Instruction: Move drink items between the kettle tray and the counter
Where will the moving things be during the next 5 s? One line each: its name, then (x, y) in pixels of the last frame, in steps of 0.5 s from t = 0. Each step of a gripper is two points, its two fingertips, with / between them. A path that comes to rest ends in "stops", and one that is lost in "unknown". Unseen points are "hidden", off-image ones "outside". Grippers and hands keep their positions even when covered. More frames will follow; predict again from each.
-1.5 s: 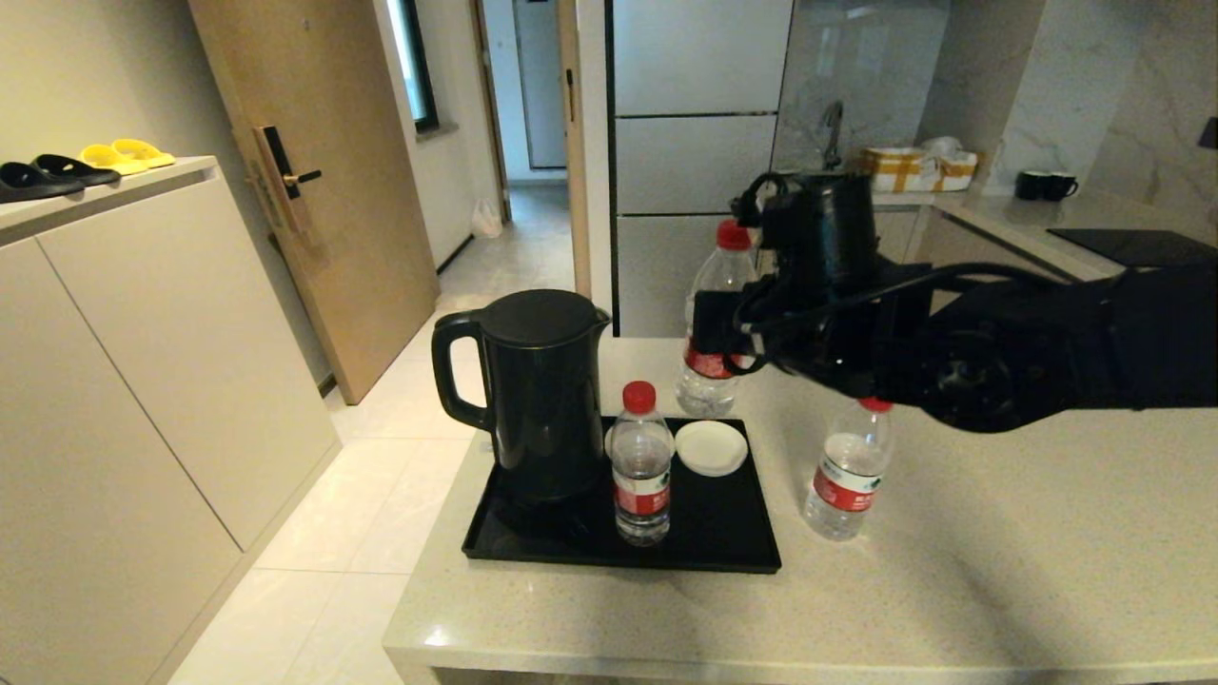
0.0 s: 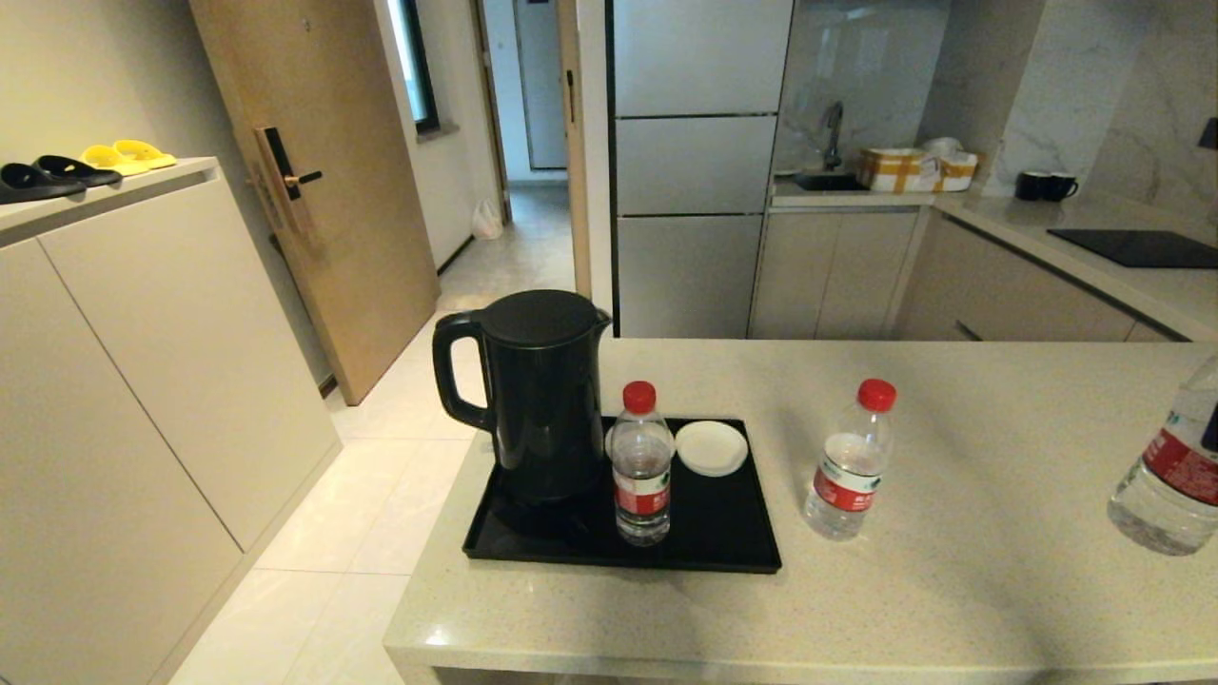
clear water bottle with red cap and label: (1189, 455) (1153, 479) (1117, 502) stops
robot's right gripper: (1171, 397)/outside (1118, 435)/(1178, 455) (1087, 475)/(1142, 493) (1074, 491)/(1151, 513) (1069, 489)/(1173, 514) (1166, 456)/outside outside outside outside outside outside

